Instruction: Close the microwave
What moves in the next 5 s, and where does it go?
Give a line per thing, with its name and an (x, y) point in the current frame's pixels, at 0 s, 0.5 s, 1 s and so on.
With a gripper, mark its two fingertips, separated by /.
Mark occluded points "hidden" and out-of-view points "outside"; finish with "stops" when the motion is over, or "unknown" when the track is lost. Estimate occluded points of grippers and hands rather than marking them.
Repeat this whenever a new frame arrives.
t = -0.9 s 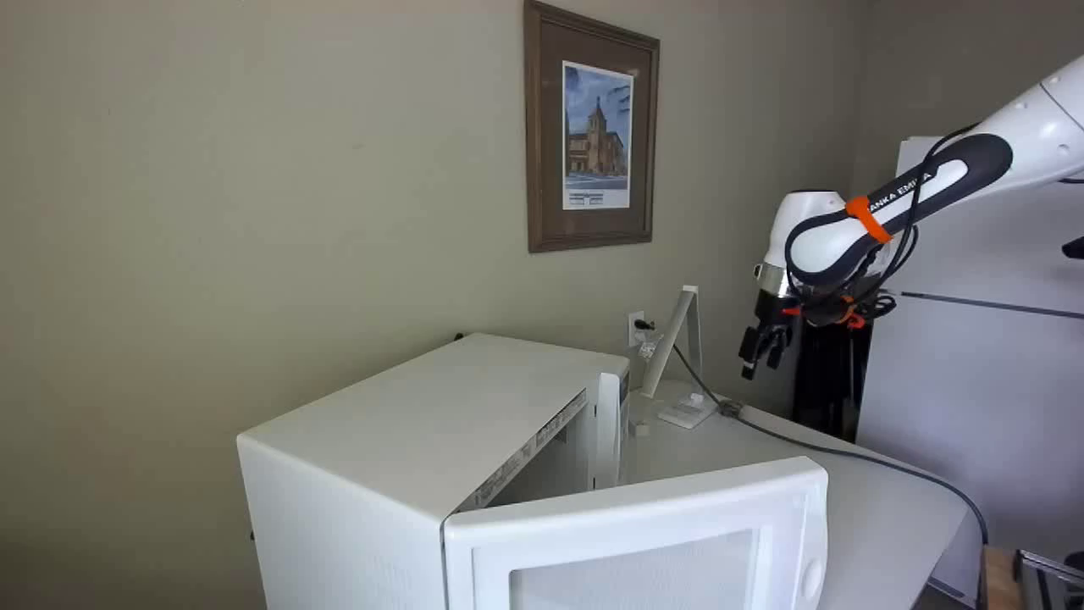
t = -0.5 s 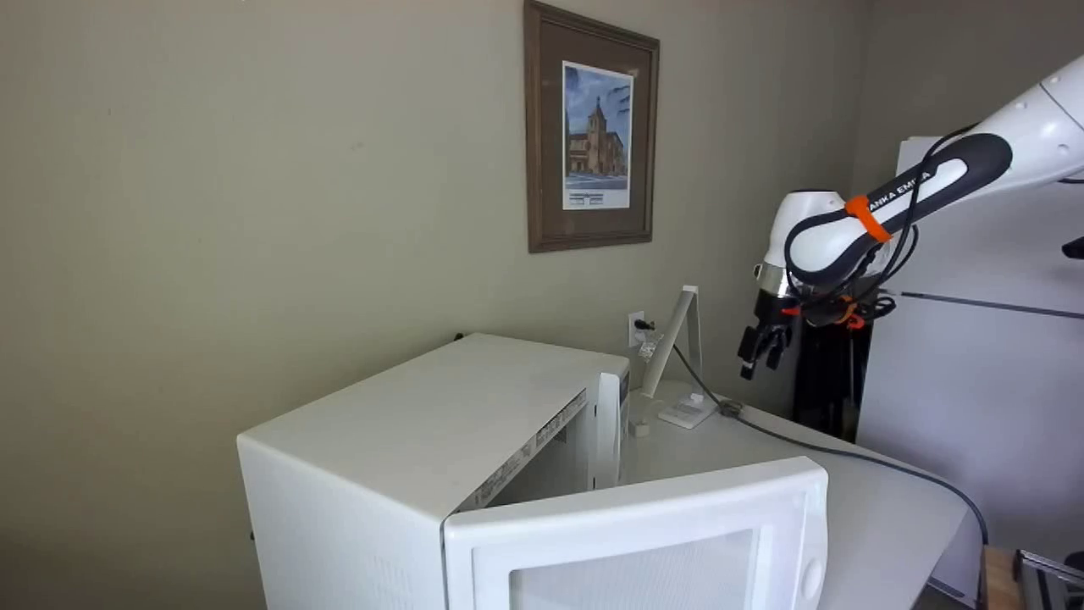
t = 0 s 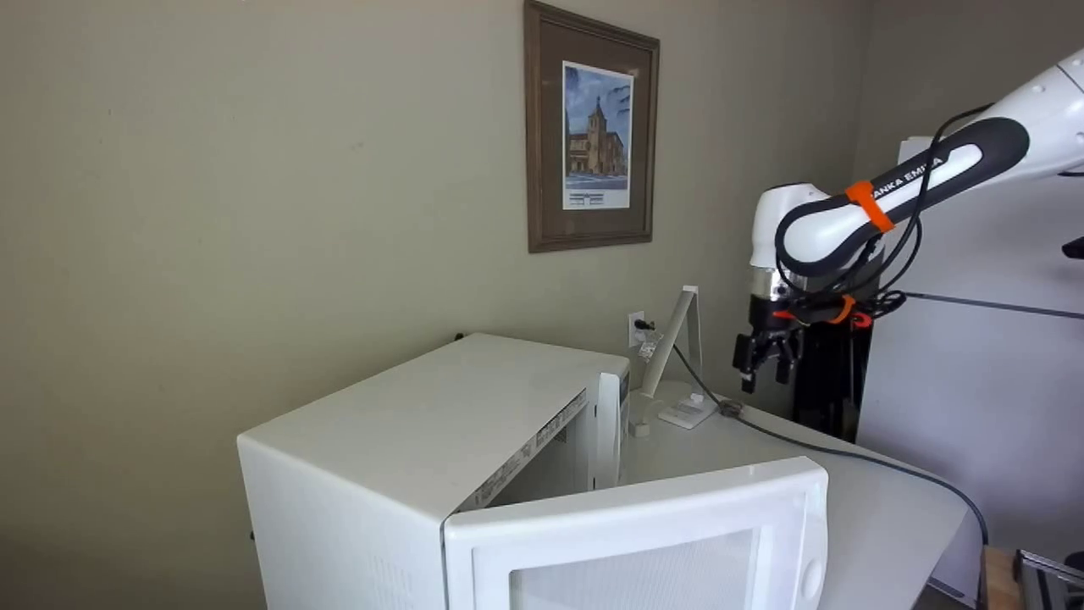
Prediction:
white microwave door: (640, 578) (640, 578) (640, 578) (640, 578) (640, 578) (640, 578) (640, 578) (640, 578) (640, 578) (634, 573) (615, 560)
gripper: (781, 385)/(750, 395) (796, 383)/(756, 385) (807, 394)/(765, 388) (816, 414)/(774, 411) (815, 412)/(773, 409) (837, 428)/(792, 425) (848, 467)/(824, 470) (838, 490)/(838, 490) (837, 502)/(837, 502) (812, 500)/(812, 501) (761, 474)/(761, 474)

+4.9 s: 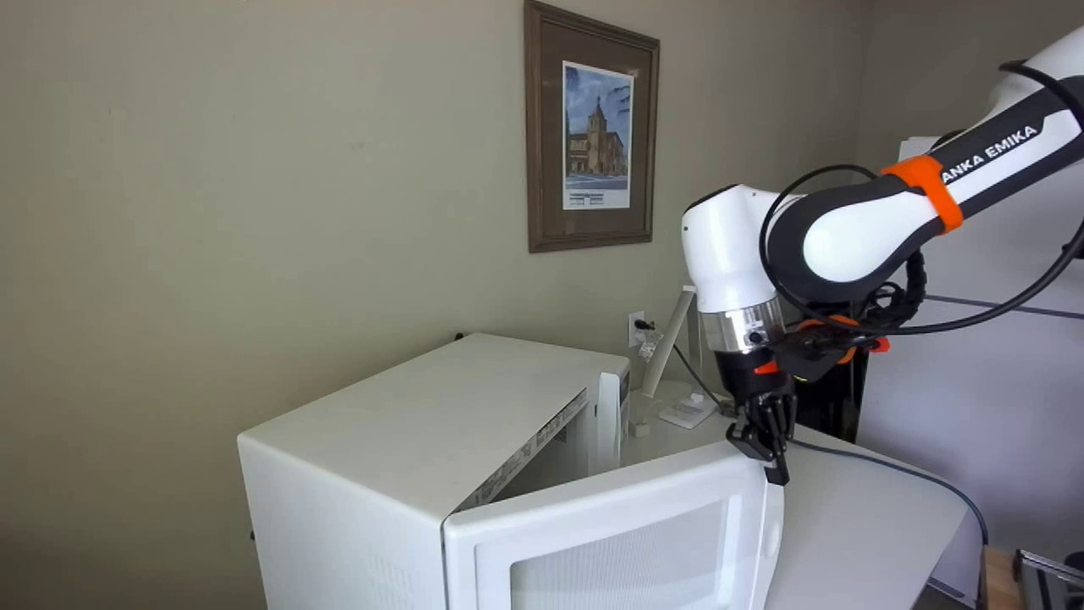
white microwave door: (622, 564) (598, 551) (596, 550) (586, 545) (563, 533) (547, 526) (542, 523) stops
gripper: (780, 482)/(780, 483) (723, 450)/(722, 451) (722, 451)/(721, 451) (710, 445)/(709, 445) (654, 418)/(653, 418) (626, 410)/(626, 410) (616, 407)/(616, 408) (616, 408)/(616, 409) (637, 453)/(637, 453) (660, 473)/(659, 473) (704, 376)/(696, 386)

